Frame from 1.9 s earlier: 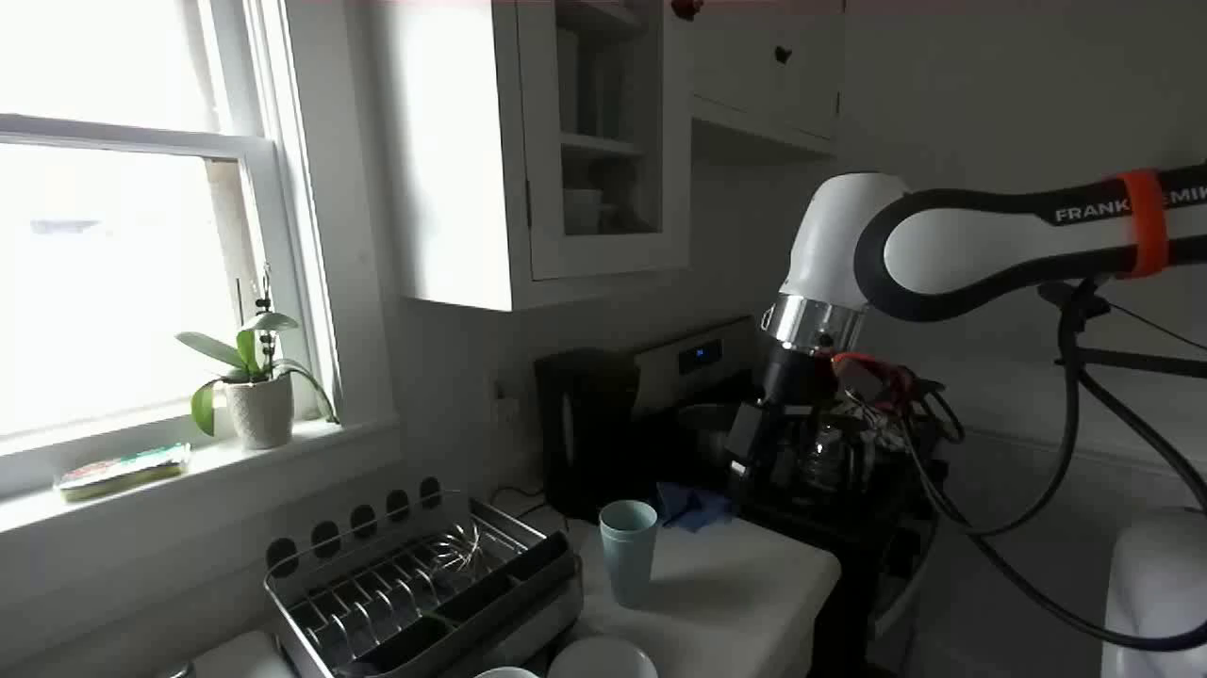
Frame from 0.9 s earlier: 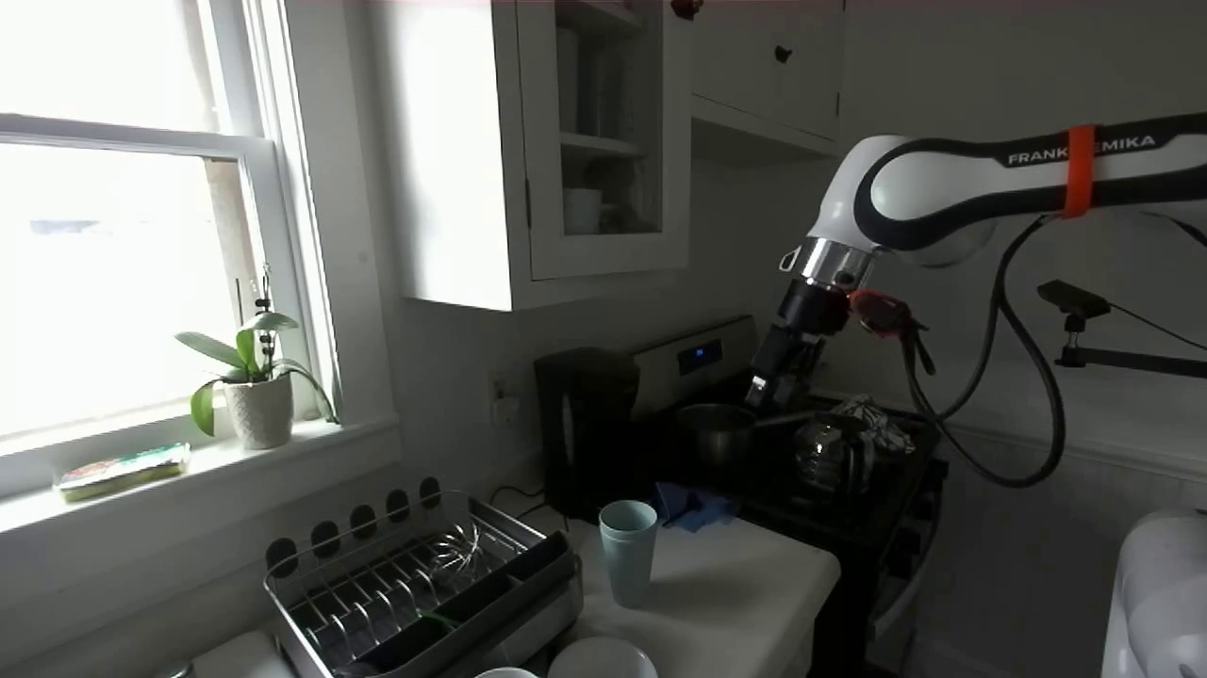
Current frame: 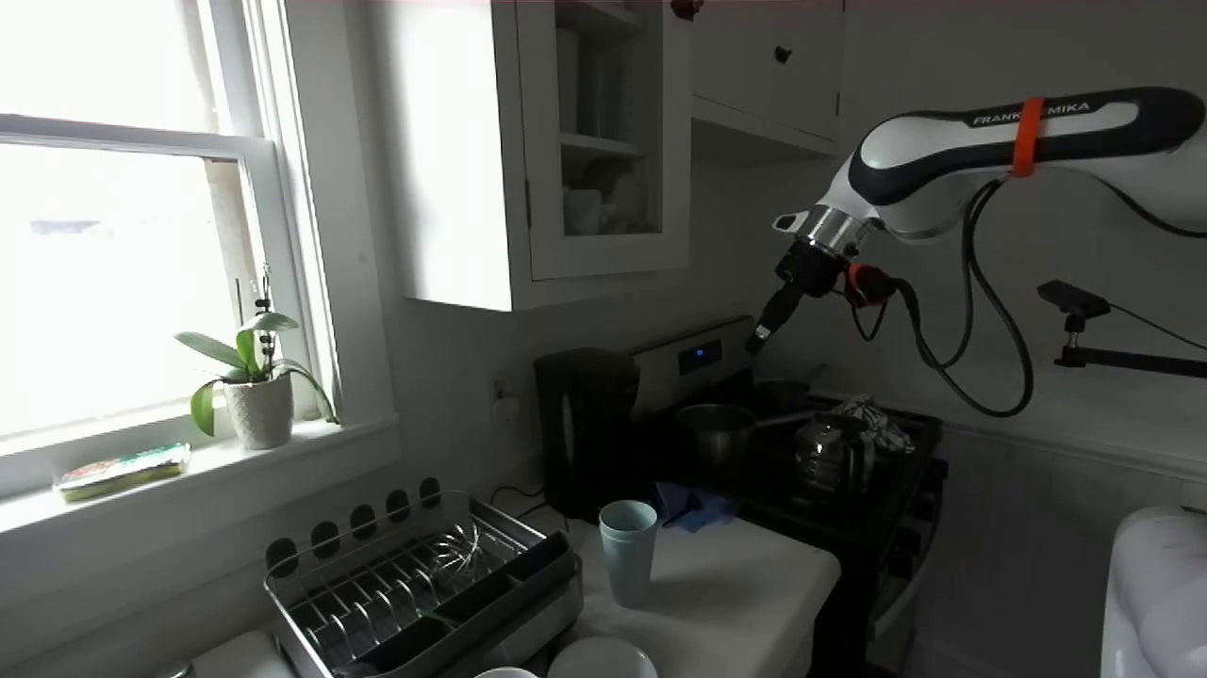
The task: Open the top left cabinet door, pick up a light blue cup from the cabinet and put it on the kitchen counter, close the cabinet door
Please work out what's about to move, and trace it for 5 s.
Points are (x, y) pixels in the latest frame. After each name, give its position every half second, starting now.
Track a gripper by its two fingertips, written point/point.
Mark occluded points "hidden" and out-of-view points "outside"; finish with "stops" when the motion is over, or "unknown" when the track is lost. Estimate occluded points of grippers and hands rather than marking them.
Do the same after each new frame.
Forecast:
gripper: (751, 351)/(751, 352) (766, 322)/(768, 318) (758, 296)/(765, 286) (729, 271)/(740, 262) (722, 267)/(731, 259) (711, 270)/(727, 264) (701, 268)/(719, 266) (691, 265)/(710, 265) (680, 261)/(700, 260) (687, 261)/(713, 254) (702, 259)/(729, 241)

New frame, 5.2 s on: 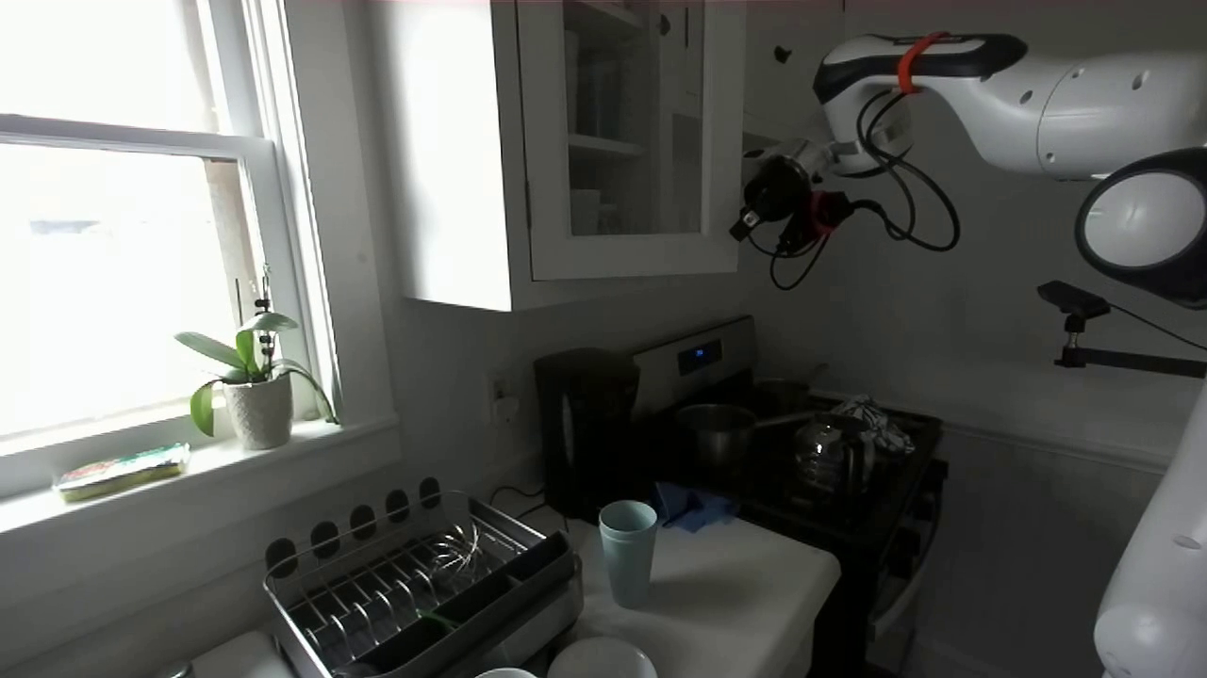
gripper: (709, 261)/(736, 237) (731, 266)/(761, 228) (741, 267)/(783, 213) (723, 261)/(755, 212) (723, 233)/(745, 196) (720, 235)/(742, 198) (710, 219)/(716, 191) (681, 215)/(669, 192) (660, 210)/(639, 176) (645, 214)/(620, 177) (625, 218)/(599, 180)

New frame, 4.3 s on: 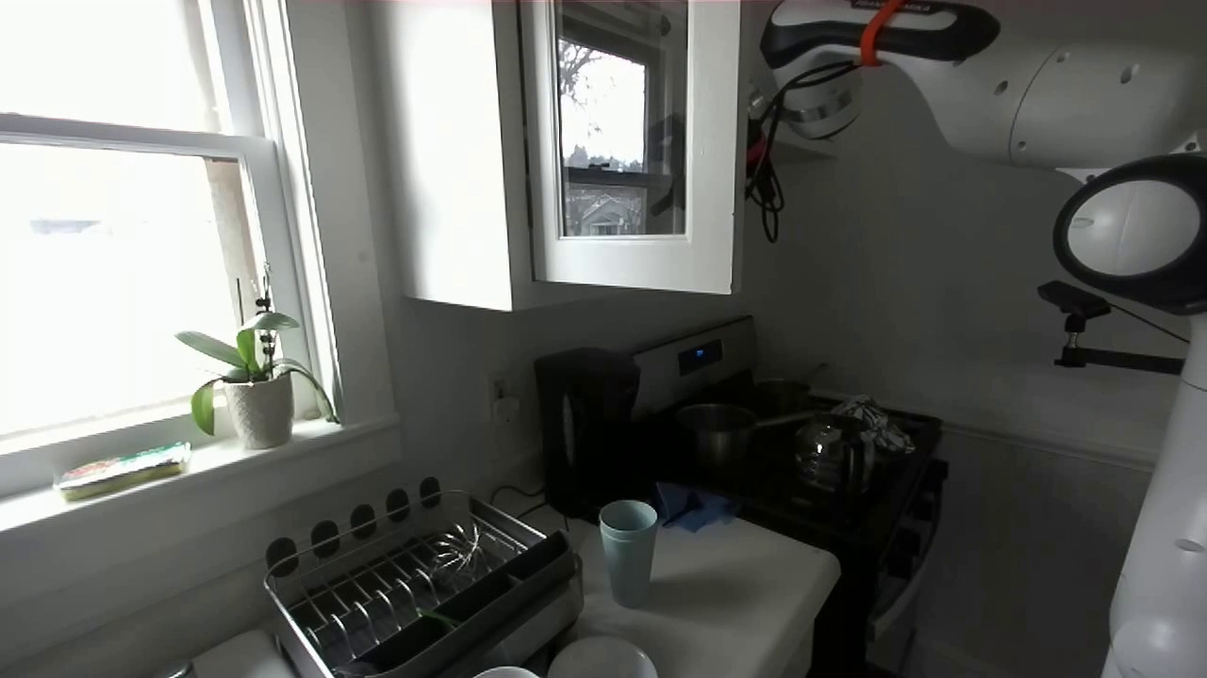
gripper: (653, 213)/(630, 177) (634, 215)/(607, 177) (620, 224)/(593, 187) (614, 226)/(592, 199) (605, 217)/(598, 208) (612, 216)/(610, 213) (636, 200)/(635, 198) (673, 190)/(672, 189) (695, 227)/(695, 225) (704, 255)/(705, 254) (705, 256)/(705, 254)

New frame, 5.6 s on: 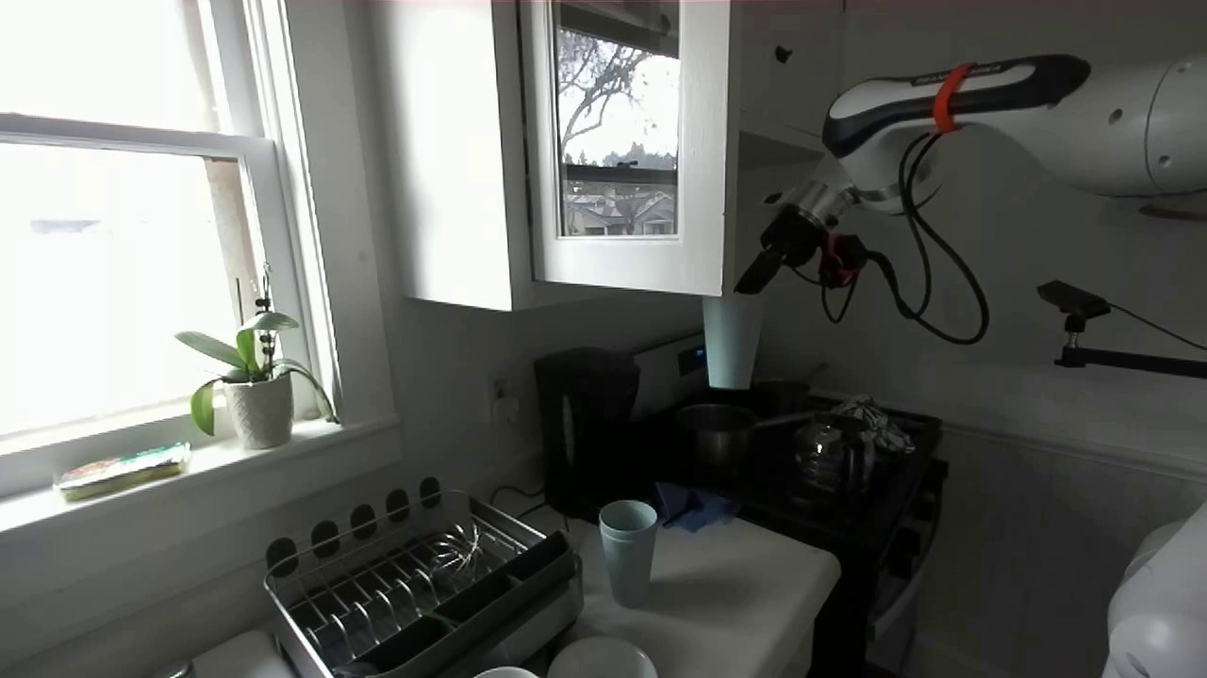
light blue cup: (732, 337) (746, 425) (745, 460) (743, 491) (739, 519) (740, 527) (746, 529) stops
gripper: (725, 315)/(725, 314) (741, 397)/(741, 397) (752, 450)/(751, 451) (757, 476)/(755, 476) (743, 488)/(742, 489) (742, 499)/(740, 500) (743, 473)/(731, 480) (749, 430)/(733, 441) (760, 372)/(747, 380) (766, 361)/(754, 367) (766, 361)/(754, 368)

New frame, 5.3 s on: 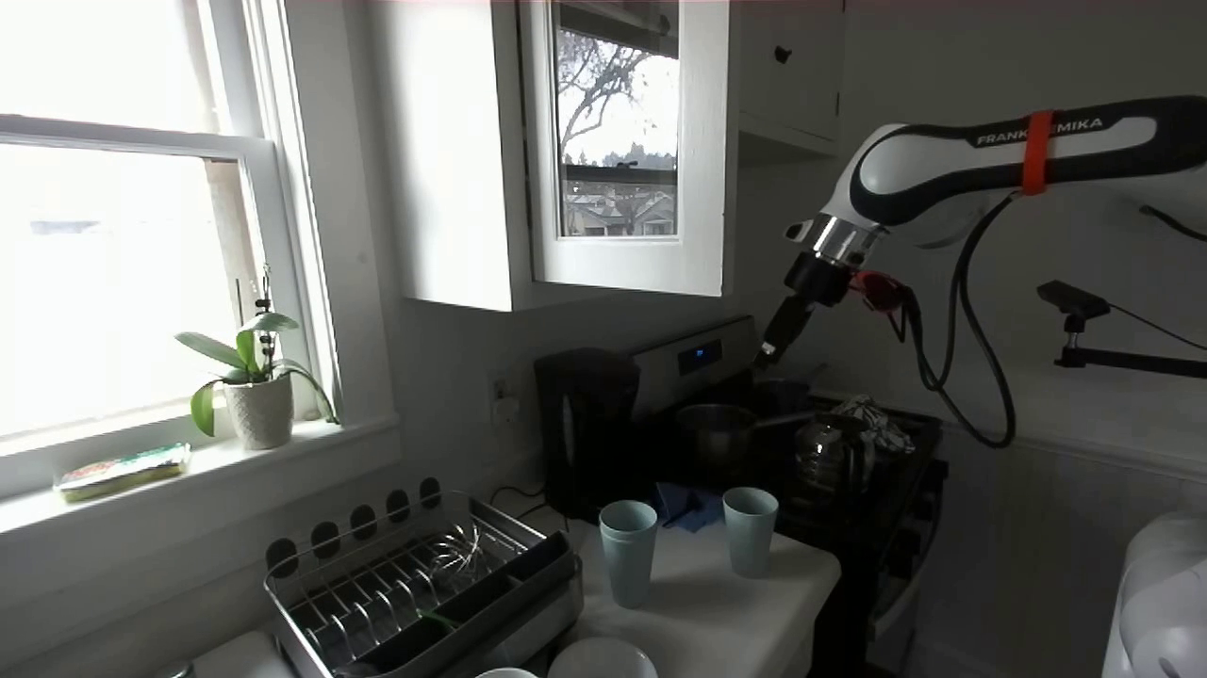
gripper: (772, 361)/(761, 366) (806, 333)/(795, 332) (817, 317)/(805, 316) (810, 314)/(804, 315) (818, 282)/(817, 290) (805, 275)/(801, 290) (767, 253)/(756, 272) (716, 245)/(705, 255) (695, 241)/(695, 242) (724, 231)/(724, 232) (738, 220)/(738, 220)

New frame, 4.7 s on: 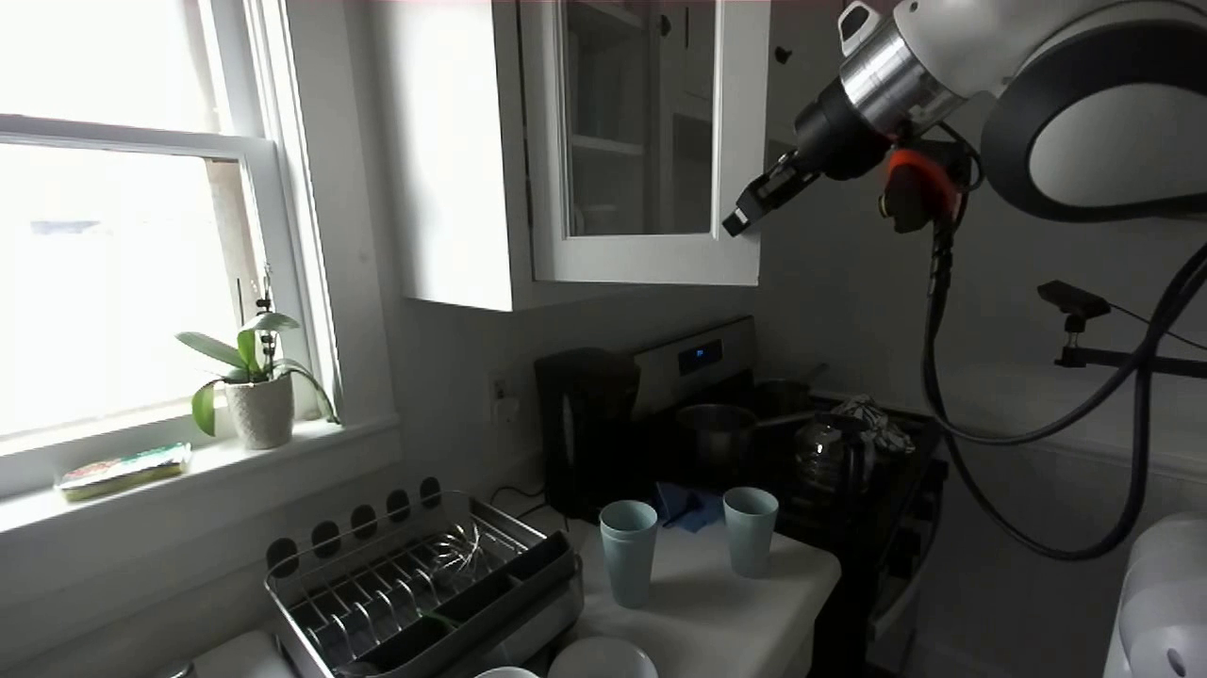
white glass-paned cabinet door: (645, 136) (645, 132) (636, 130) (634, 130) (624, 130) (610, 128) (605, 128) stops
gripper: (731, 229)/(731, 229) (739, 214)/(739, 214) (739, 216)/(739, 216) (742, 222)/(742, 222) (713, 212)/(712, 212) (689, 214)/(688, 214) (679, 208)/(679, 208) (680, 197)/(680, 197) (671, 202)/(671, 202) (665, 203)/(665, 203) (692, 190)/(691, 190)

